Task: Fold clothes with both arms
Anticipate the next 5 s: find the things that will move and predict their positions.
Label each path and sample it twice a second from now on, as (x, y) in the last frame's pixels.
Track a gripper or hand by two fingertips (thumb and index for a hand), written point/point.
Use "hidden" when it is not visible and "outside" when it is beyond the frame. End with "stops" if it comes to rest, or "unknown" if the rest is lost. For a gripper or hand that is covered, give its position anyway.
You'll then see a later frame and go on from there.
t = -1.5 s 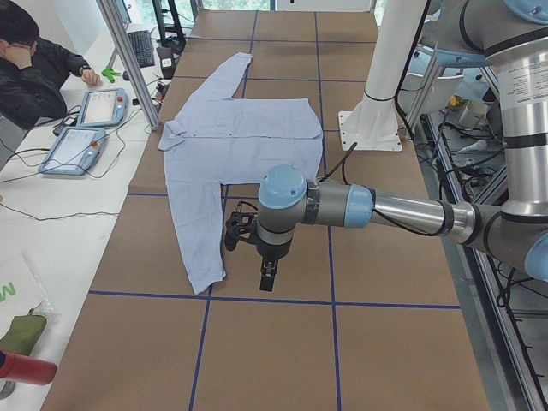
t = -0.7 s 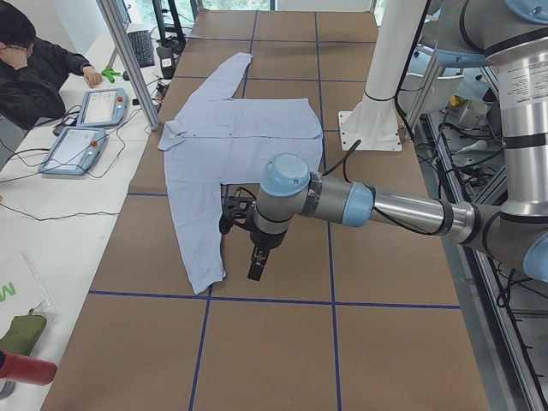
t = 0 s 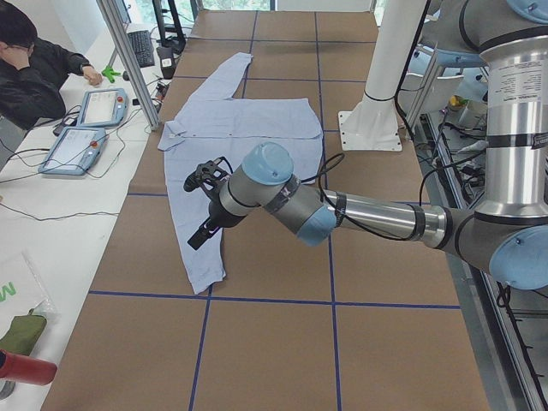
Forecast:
robot's right gripper: outside (260, 20)/(259, 13) (251, 40)/(253, 34) (249, 53)/(251, 48) (250, 57)/(252, 52) (249, 58)/(251, 54) (248, 58)/(248, 57) (246, 56)/(246, 56) (234, 49)/(234, 49) (213, 62)/(213, 62) (210, 88)/(210, 88)

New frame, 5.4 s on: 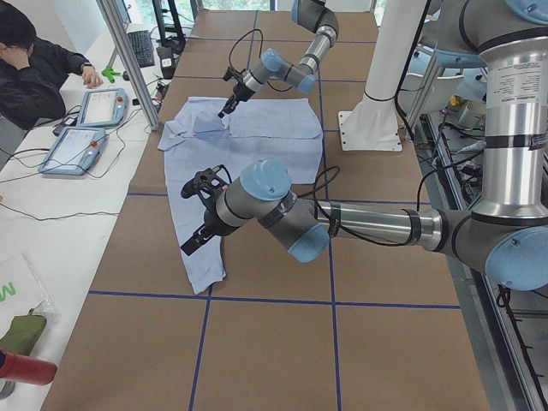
robot's left gripper: (186, 249)/(210, 228) (187, 250)/(211, 229) (186, 257)/(209, 236) (190, 267)/(213, 247) (195, 281)/(210, 257) (204, 284)/(214, 259) (210, 283)/(218, 258) (212, 284)/(218, 262) (213, 279)/(216, 268) (216, 273)/(216, 273) (215, 246)/(215, 246)
robot's right gripper: (219, 116)/(219, 116) (226, 126)/(228, 122) (219, 117)/(226, 104) (211, 81)/(215, 69) (222, 40)/(222, 30) (229, 25)/(228, 16) stops

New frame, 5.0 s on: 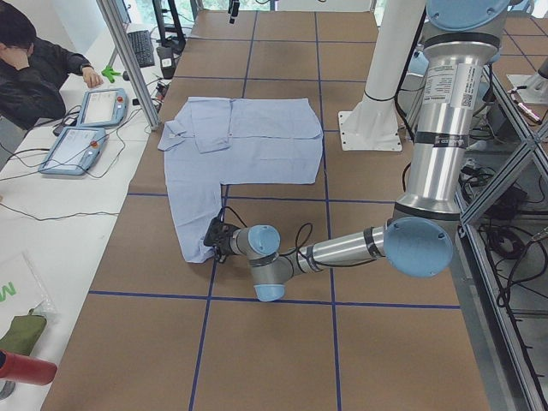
light blue shirt: (231, 155) (235, 151) (238, 146) (241, 143) stops
human hand on the left: (33, 47)/(3, 45) (33, 47)/(3, 45) (33, 47)/(3, 45) (33, 47)/(3, 45) (33, 47)/(3, 45) (33, 47)/(3, 45) (33, 47)/(3, 45) (28, 48)/(3, 48) (21, 49)/(2, 52) stops
robot's left gripper: (215, 245)/(215, 245) (192, 193)/(192, 193) (200, 131)/(200, 131) (217, 105)/(217, 105) (231, 100)/(231, 100) (237, 100)/(238, 97) (234, 110)/(242, 96) (238, 117)/(250, 105) (242, 118)/(254, 105) stops
robot's right gripper: (231, 24)/(230, 15) (232, 24)/(231, 15) (232, 24)/(231, 15) (232, 24)/(231, 15) (233, 24)/(231, 15) (233, 25)/(232, 16) (233, 26)/(233, 17) (234, 23)/(234, 13) (234, 21)/(235, 11) (235, 22)/(236, 11) (243, 24)/(242, 13)

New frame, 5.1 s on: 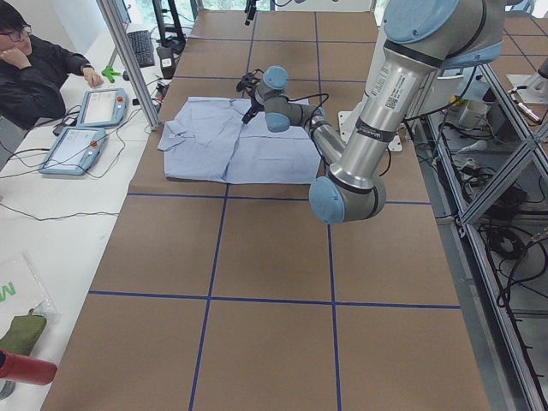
robot's left gripper: (246, 122)/(259, 108) (255, 135)/(268, 120) (270, 148)/(278, 130) (295, 161)/(299, 142) (302, 175)/(305, 159) (303, 182)/(306, 165) (304, 185)/(306, 169) (309, 185)/(310, 170) (310, 184)/(311, 172) (310, 178)/(310, 178) (310, 168)/(310, 168)
robot's right gripper: (247, 26)/(246, 14) (262, 34)/(263, 24) (280, 48)/(282, 41) (291, 57)/(294, 50) (292, 57)/(294, 50) stops

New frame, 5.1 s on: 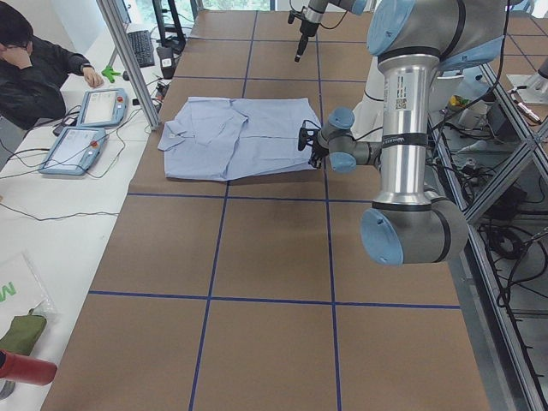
light blue shirt: (241, 139) (240, 138) (240, 138) (240, 138) (240, 138) (240, 138) (240, 138) (240, 137) (240, 137) (244, 131) (249, 129)
robot's left gripper: (310, 164)/(310, 163) (310, 155)/(310, 155) (308, 154)/(308, 153) (307, 153)/(307, 153) (307, 153)/(307, 153) (306, 152)/(306, 152) (306, 152)/(306, 152) (306, 151)/(306, 151) (306, 150)/(306, 150) (310, 138)/(310, 137) (325, 106)/(325, 105)
robot's right gripper: (296, 62)/(298, 55) (298, 69)/(300, 63) (296, 84)/(298, 80) (297, 93)/(299, 90) (303, 97)/(305, 94) (307, 100)/(308, 97) (307, 102)/(307, 100) (305, 103)/(306, 100) (302, 98)/(302, 98) (304, 85)/(304, 85) (315, 50)/(315, 50)

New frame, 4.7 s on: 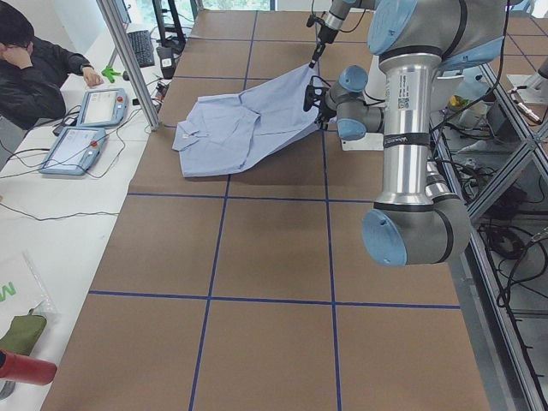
light blue shirt: (246, 128) (252, 129) (258, 131) (252, 133) (249, 133) stops
robot's left gripper: (316, 122)/(316, 122) (320, 108)/(320, 108) (283, 121)/(283, 121) (255, 129)/(256, 129) (239, 144)/(239, 144) (227, 161)/(227, 161) (223, 163)/(223, 162) (214, 164)/(224, 152) (240, 175)/(251, 158) (265, 178)/(272, 160) (272, 178)/(276, 163)
robot's right gripper: (311, 68)/(311, 68) (311, 50)/(311, 50) (284, 56)/(284, 56) (257, 63)/(257, 63) (237, 81)/(237, 81) (229, 87)/(230, 87) (228, 87)/(228, 86) (225, 85)/(230, 79) (226, 83)/(231, 75) stops

